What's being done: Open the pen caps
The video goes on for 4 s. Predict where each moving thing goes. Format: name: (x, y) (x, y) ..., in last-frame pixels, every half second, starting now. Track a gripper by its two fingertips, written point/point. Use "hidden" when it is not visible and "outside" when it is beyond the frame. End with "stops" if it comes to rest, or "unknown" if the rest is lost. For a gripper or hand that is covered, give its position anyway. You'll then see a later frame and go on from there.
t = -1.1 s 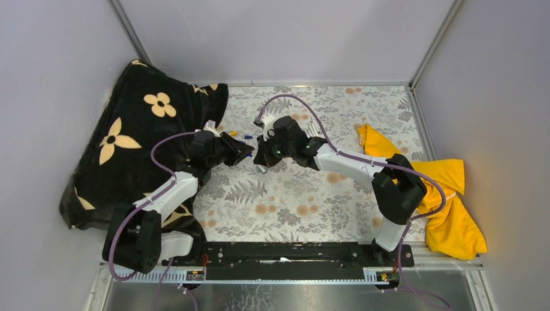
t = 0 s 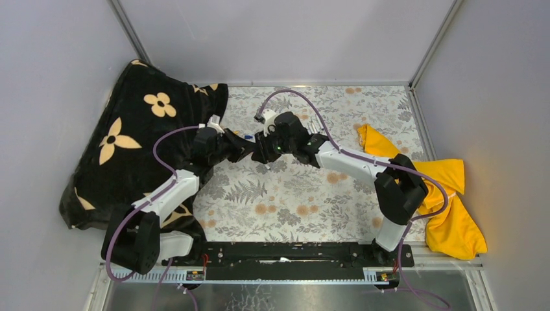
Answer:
white pen body: (262, 161) (263, 161) (276, 166) (288, 162) (298, 159) (302, 155) stops
blue pen cap: hidden hidden (249, 149) (237, 150) (238, 160) stops
robot's left gripper: (257, 146)/(258, 145) (257, 144)/(258, 143) (232, 135)/(233, 134) (235, 144)/(236, 142) (233, 158)/(238, 152) (232, 159)/(238, 151) (231, 153)/(237, 144) (224, 134)/(237, 121) (206, 125)/(222, 112)
robot's right gripper: (252, 158)/(256, 155) (255, 156)/(255, 156) (277, 173)/(277, 173) (282, 158)/(282, 158) (293, 154)/(293, 154) (294, 150)/(298, 148) (293, 148)/(299, 145) (291, 130)/(311, 120) (317, 139)/(341, 133)

